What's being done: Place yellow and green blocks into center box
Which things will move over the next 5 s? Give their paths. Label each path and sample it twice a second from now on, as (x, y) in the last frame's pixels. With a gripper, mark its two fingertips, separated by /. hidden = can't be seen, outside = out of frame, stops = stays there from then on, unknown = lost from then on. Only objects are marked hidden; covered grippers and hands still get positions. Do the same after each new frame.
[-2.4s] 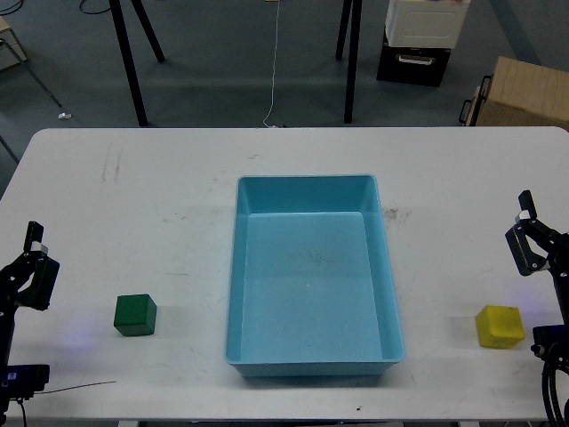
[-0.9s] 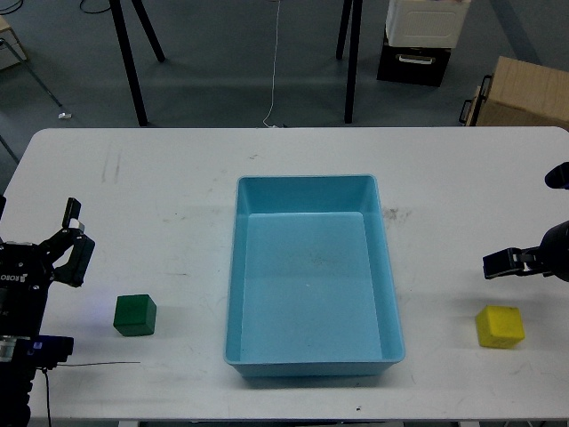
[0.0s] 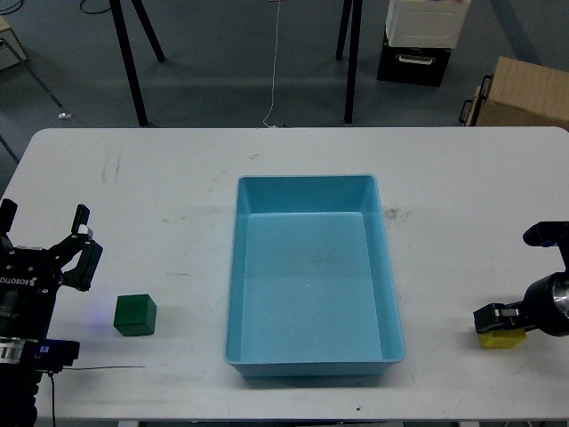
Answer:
yellow block: (500, 326) (446, 319) (370, 310) (293, 300) stops
left gripper: (84, 207)/(10, 202) (92, 208)/(19, 202) (102, 207)/(30, 200) (113, 206)/(41, 198) (114, 202)/(41, 193) (113, 197)/(40, 186) (106, 192)/(31, 181) outside outside outside (147, 275)/(146, 266)
right gripper: (478, 328)/(477, 314) (423, 316)/(421, 301) (344, 303)/(340, 288) (265, 289)/(260, 274) (320, 82)/(324, 75) outside (557, 214)/(567, 212) (535, 230)/(567, 220) (517, 241)/(567, 227) (509, 241)/(567, 226) (501, 241)/(566, 225)

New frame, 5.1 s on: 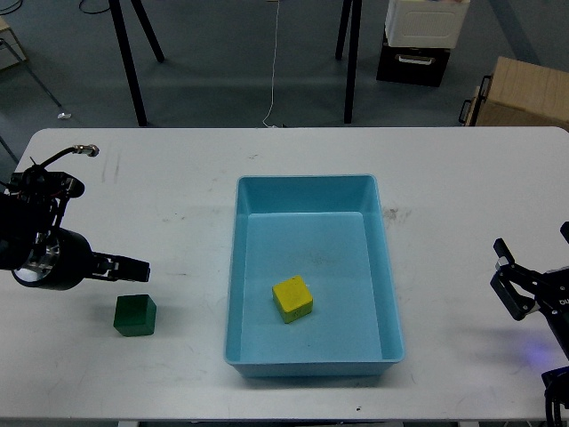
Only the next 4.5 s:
green block: (135, 315) (135, 315) (121, 318) (117, 318) (116, 314) (277, 181) (333, 289) (340, 303) stops
left gripper: (147, 275)/(146, 266) (145, 294)/(145, 283) (149, 312)/(150, 301) (147, 313)/(148, 302) (135, 309)/(138, 297) (298, 171)/(300, 153) (363, 286)/(368, 270) (367, 264)/(372, 250) (351, 64)/(392, 8) (79, 44)/(17, 36)
right gripper: (499, 241)/(565, 225) (493, 243)/(559, 227) (488, 247)/(554, 228) (487, 247)/(554, 229) (489, 248)/(555, 230) (493, 248)/(560, 231) (505, 253)/(567, 238) (500, 254)/(565, 238) (500, 235)/(565, 217) (501, 211)/(567, 191)

